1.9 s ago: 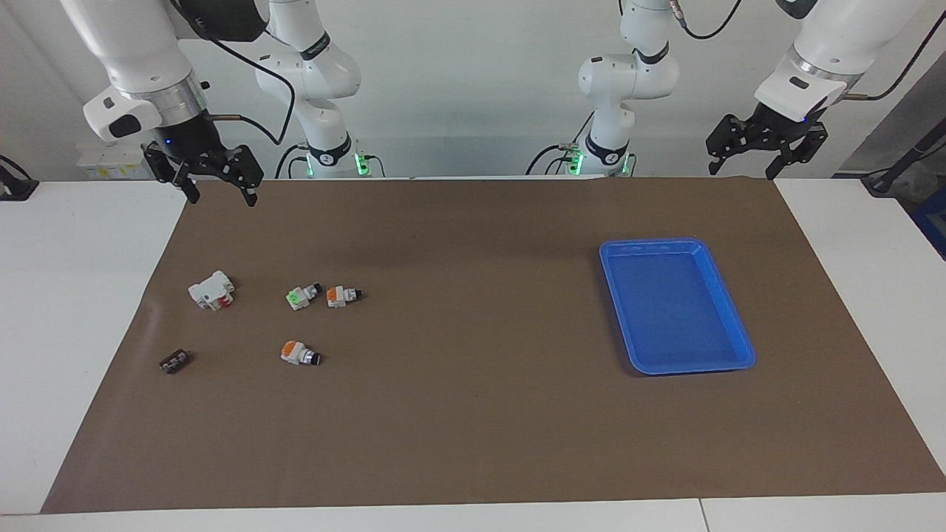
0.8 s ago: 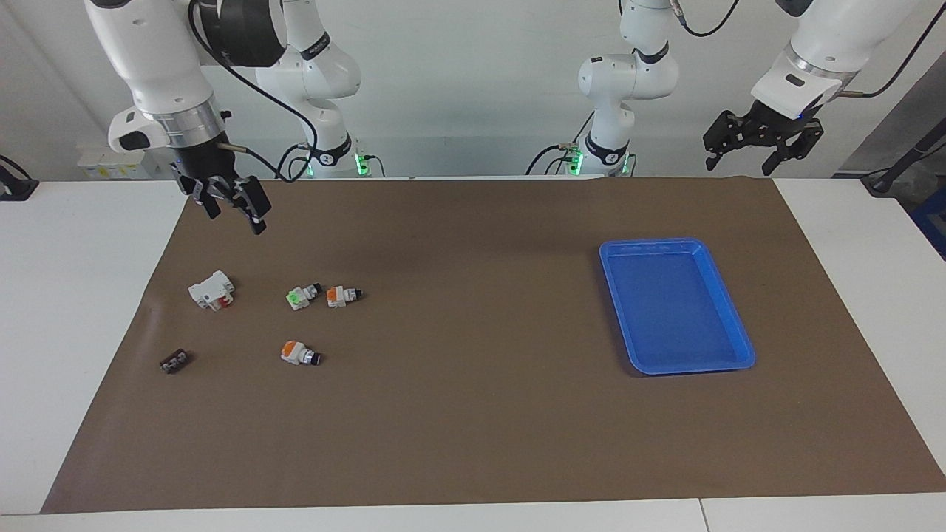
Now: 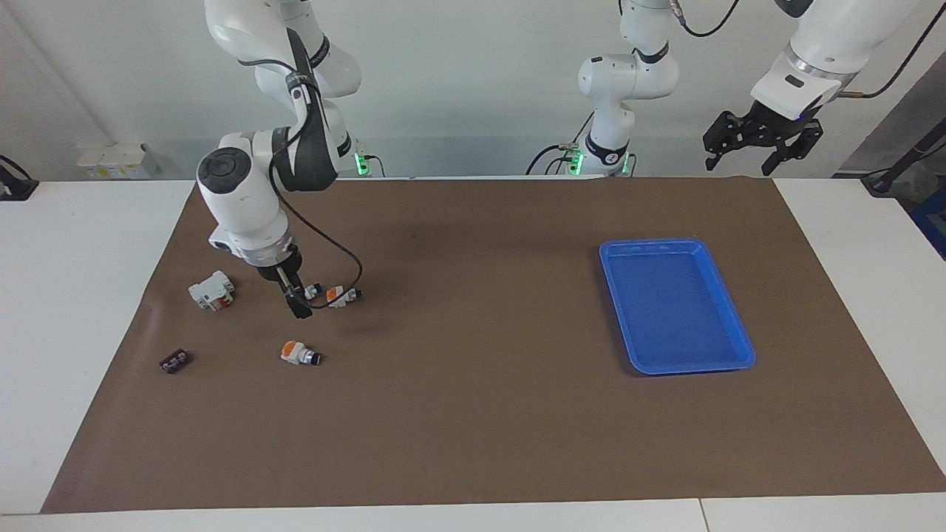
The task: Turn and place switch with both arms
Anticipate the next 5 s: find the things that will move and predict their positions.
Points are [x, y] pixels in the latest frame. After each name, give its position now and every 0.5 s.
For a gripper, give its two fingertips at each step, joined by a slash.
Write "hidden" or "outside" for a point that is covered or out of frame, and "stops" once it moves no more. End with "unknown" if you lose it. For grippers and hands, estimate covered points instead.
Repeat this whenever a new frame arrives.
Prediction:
white and orange switch with black knob: [344, 296] [344, 296] [344, 296] [347, 298] [377, 282] [433, 252] [507, 210] [559, 179] stops
robot's left gripper: [713, 165]/[766, 169] [713, 165]/[766, 169] [713, 165]/[766, 169] [713, 165]/[766, 169] [713, 165]/[766, 169] [713, 165]/[766, 169] [711, 165]/[763, 170] [669, 170]/[713, 184] [643, 147]/[681, 174] [639, 134]/[666, 161] [614, 121]/[642, 155]
robot's right gripper: [295, 282]/[308, 316] [322, 283]/[331, 316] [340, 282]/[347, 314] [347, 296]/[348, 310] [368, 282]/[368, 298] [431, 249]/[430, 268] [511, 210]/[512, 228] [560, 173]/[565, 188] stops

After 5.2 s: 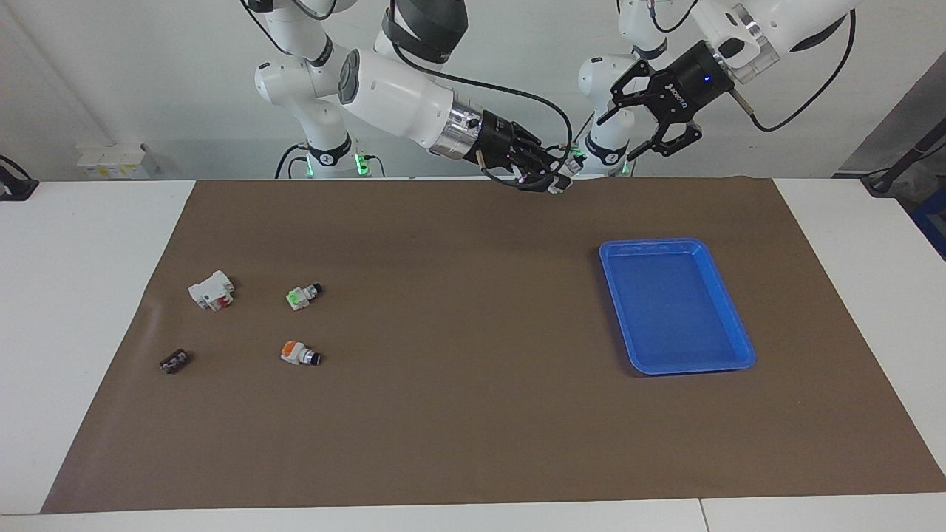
robot's left gripper: [602, 122]/[630, 156] [583, 137]/[608, 163] [576, 150]/[593, 167] [580, 156]/[586, 162] [577, 155]/[584, 163] [578, 156]/[582, 160] [577, 153]/[581, 155] [575, 151]/[578, 151] [573, 146]/[573, 145] stops

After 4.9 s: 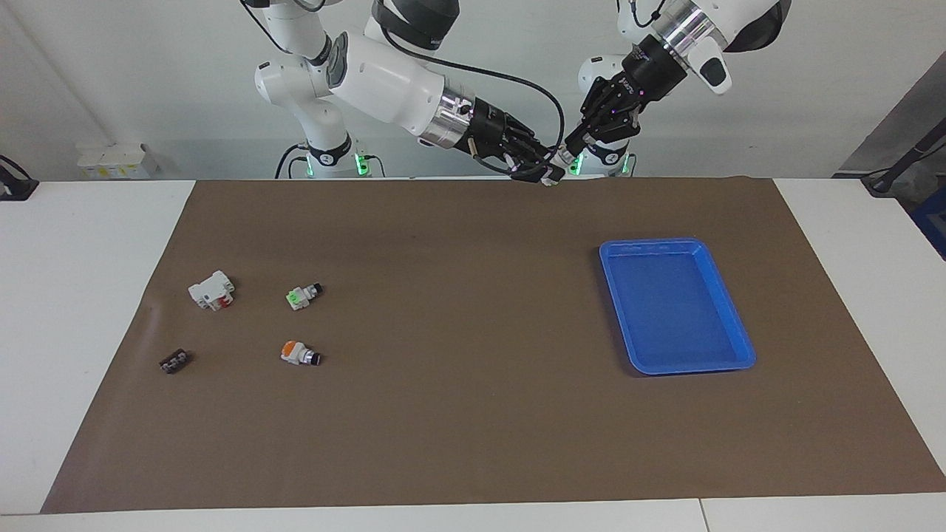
white and orange switch with black knob: [557, 167] [559, 167] [561, 166] [575, 189] [612, 217] [634, 248] [636, 269] [623, 269] stops
robot's left gripper: [573, 148]/[571, 145] [574, 150]/[572, 146] [581, 149]/[579, 145] [587, 173]/[586, 169] [627, 210]/[628, 207] [645, 238]/[647, 236] [646, 260]/[653, 255] [651, 258]/[684, 250] [668, 235]/[713, 238] [706, 205]/[760, 207] [703, 194]/[756, 196]
robot's right gripper: [556, 161]/[562, 175] [557, 161]/[563, 176] [545, 157]/[558, 184] [505, 159]/[519, 188] [425, 206]/[445, 225] [319, 237]/[351, 252] [269, 230]/[318, 240] [209, 214]/[262, 219] [202, 196]/[256, 201] [207, 187]/[262, 189] [201, 191]/[256, 193]

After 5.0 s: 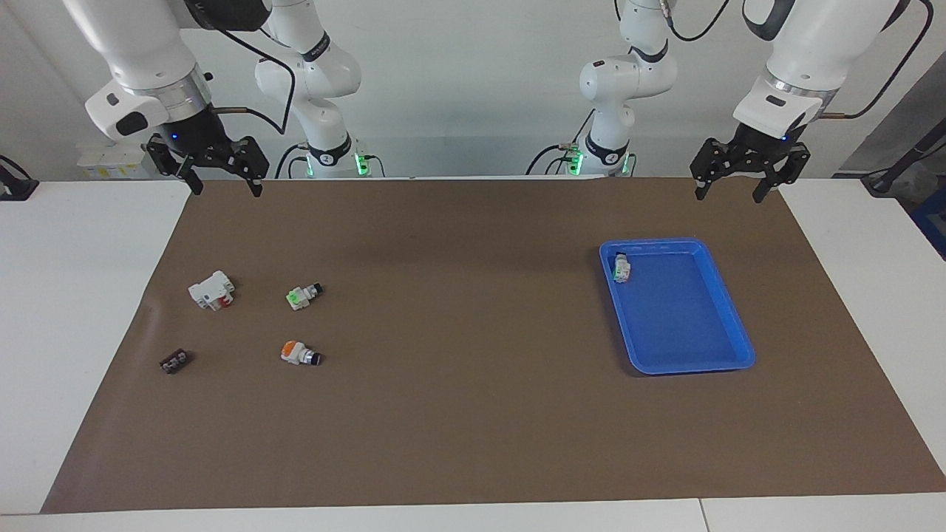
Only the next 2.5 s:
robot's left gripper: [703, 195]/[757, 197] [705, 189]/[758, 191] [702, 177]/[756, 180] [696, 171]/[749, 174] [701, 168]/[754, 171] [706, 167]/[758, 169]

